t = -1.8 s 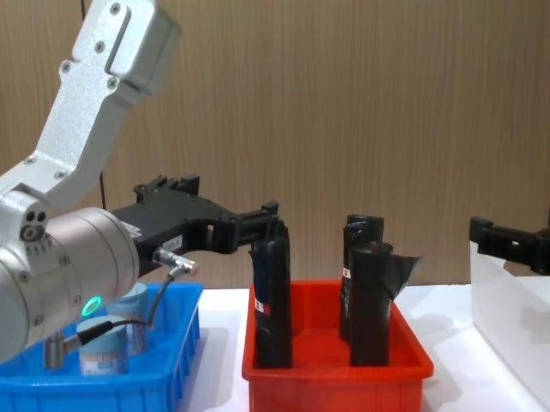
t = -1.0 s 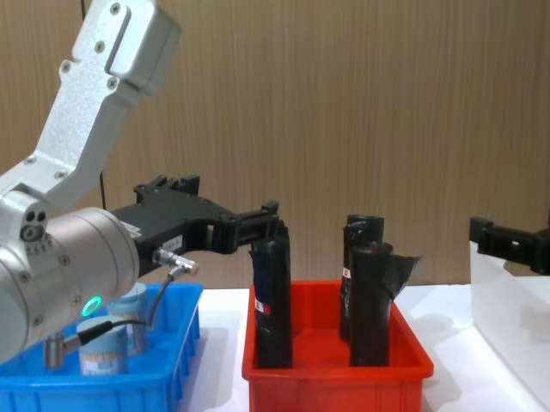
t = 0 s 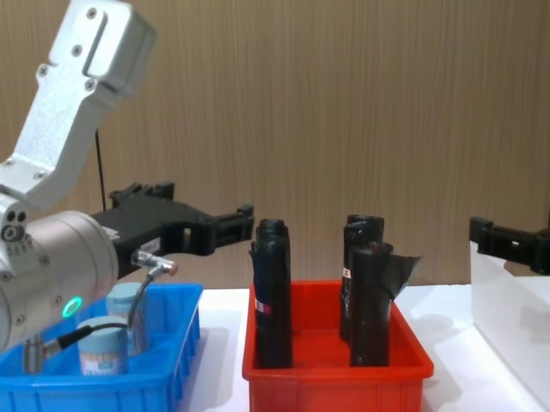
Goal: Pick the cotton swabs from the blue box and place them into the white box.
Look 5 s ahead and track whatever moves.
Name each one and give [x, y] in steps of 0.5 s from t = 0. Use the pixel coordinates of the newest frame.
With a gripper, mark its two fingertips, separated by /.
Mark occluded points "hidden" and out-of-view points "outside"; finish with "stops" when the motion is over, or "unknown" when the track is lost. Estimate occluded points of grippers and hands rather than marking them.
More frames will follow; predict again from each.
cotton swab jar with blue lid: [103, 351] [103, 351] [103, 351] [103, 351] [103, 351] [103, 351] [103, 351] [104, 351] [112, 344] [132, 312] [199, 249]
left gripper: [248, 219]/[168, 191] [218, 240]/[138, 224] [190, 262]/[112, 255] [173, 282]/[97, 282] [150, 303]/[77, 307] [144, 312]/[75, 315] [141, 319]/[79, 322] [140, 324]/[88, 324] [144, 318]/[97, 317] [163, 282]/[116, 282] [229, 217]/[183, 217]

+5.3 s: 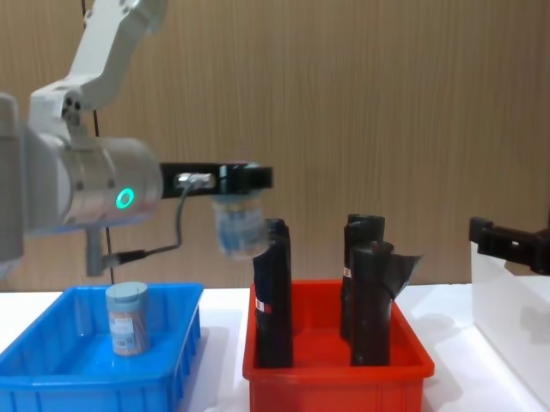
cotton swab jar with blue lid: [240, 211] [312, 184] [365, 168] [400, 148] [410, 139] [414, 136] [415, 136] [416, 136] [415, 135] [413, 135] [407, 135]
left gripper: [268, 178]/[223, 178] [342, 146]/[295, 147] [398, 125]/[350, 127] [434, 102]/[386, 107] [447, 94]/[397, 100] [450, 90]/[400, 96] stops
right gripper: [475, 230]/[548, 217] [475, 230]/[548, 217] [475, 230]/[548, 217] [475, 230]/[548, 217] [473, 229]/[548, 216] [444, 215]/[520, 203] [424, 189]/[497, 179] [408, 178]/[477, 170] [390, 174]/[455, 167] [376, 172]/[438, 161] [377, 171]/[420, 161]

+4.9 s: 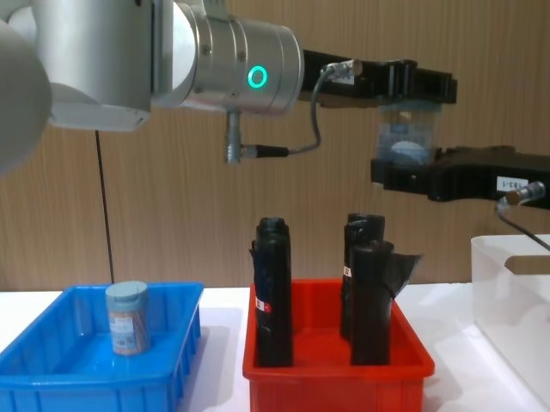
cotton swab jar with blue lid: [407, 135] [407, 135] [407, 132] [410, 141] [449, 174] [518, 197] hidden hidden hidden hidden hidden
left gripper: [452, 89]/[402, 95] [452, 89]/[402, 95] [463, 88]/[381, 98] [463, 88]/[381, 98] [463, 88]/[381, 98] [463, 88]/[381, 98] [463, 88]/[381, 98] [463, 88]/[381, 98] [463, 88]/[380, 98] [462, 88]/[380, 99] [410, 131]/[329, 132]
right gripper: [376, 171]/[420, 161] [378, 170]/[420, 161] [376, 167]/[418, 158] [381, 174]/[423, 165] [418, 205]/[462, 195] [488, 222]/[533, 212] outside outside outside outside [548, 272]/[548, 259]

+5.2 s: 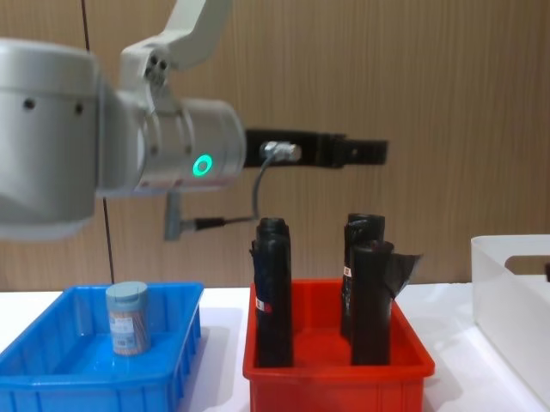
left gripper: [383, 152]/[303, 149] [318, 195]/[243, 173] [281, 212]/[202, 184] [273, 215]/[193, 186] stops
right gripper: [548, 272]/[548, 259] [507, 257]/[548, 245] [481, 236]/[548, 223] [475, 230]/[548, 217] [470, 229]/[545, 215] [445, 226]/[513, 211] [407, 228]/[470, 213] [366, 233]/[429, 219] [356, 239]/[413, 226] [354, 246]/[402, 234] [352, 252]/[392, 241]

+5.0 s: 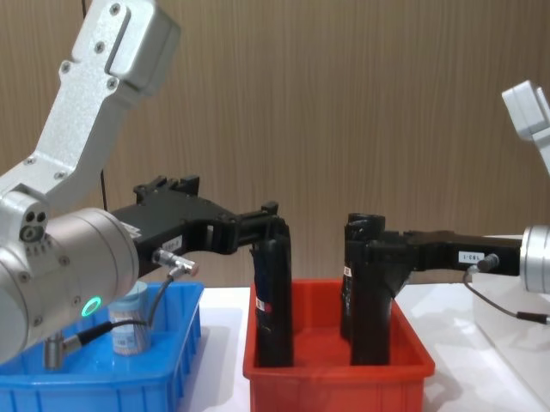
black bag roll with loose flap: [371, 309] [371, 309] [371, 309] [369, 280] [366, 250] [372, 216] [402, 172] hidden hidden hidden hidden
right gripper: [352, 252]/[392, 241] [351, 256]/[388, 245] [351, 259]/[384, 250] [352, 227]/[384, 218] [353, 194]/[384, 187] [361, 156]/[392, 150] [391, 109]/[424, 103] outside outside outside outside

